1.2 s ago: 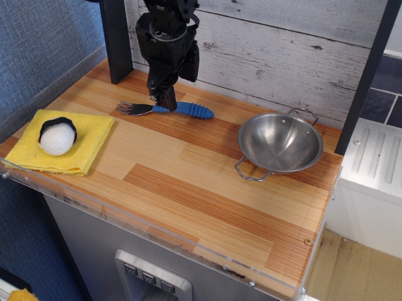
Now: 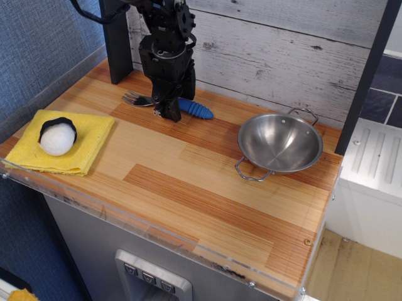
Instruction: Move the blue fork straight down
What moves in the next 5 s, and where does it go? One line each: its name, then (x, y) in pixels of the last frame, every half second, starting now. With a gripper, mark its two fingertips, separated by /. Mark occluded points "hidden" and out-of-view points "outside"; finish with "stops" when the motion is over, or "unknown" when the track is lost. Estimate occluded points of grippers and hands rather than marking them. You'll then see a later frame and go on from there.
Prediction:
blue-handled fork: (168, 105) (168, 105) (168, 109) (177, 109) (188, 122) (182, 163) (182, 187) (187, 185) stops
black robot gripper: (176, 120)/(189, 98) (176, 117)/(184, 105) (176, 120)/(184, 108) (186, 121)/(194, 107) (198, 136)/(208, 121) (191, 178)/(202, 161) (189, 204)/(202, 186) (190, 203)/(211, 180) (188, 197)/(215, 171) (182, 184)/(213, 156) (182, 171)/(216, 142)

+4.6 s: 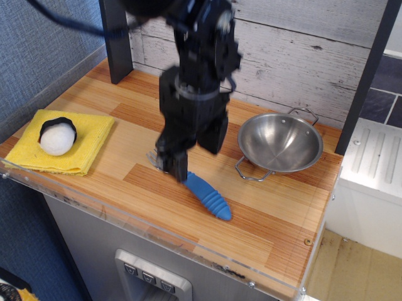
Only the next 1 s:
black robot gripper: (180, 181)/(213, 153) (182, 168)/(216, 139) (184, 155)/(220, 126)

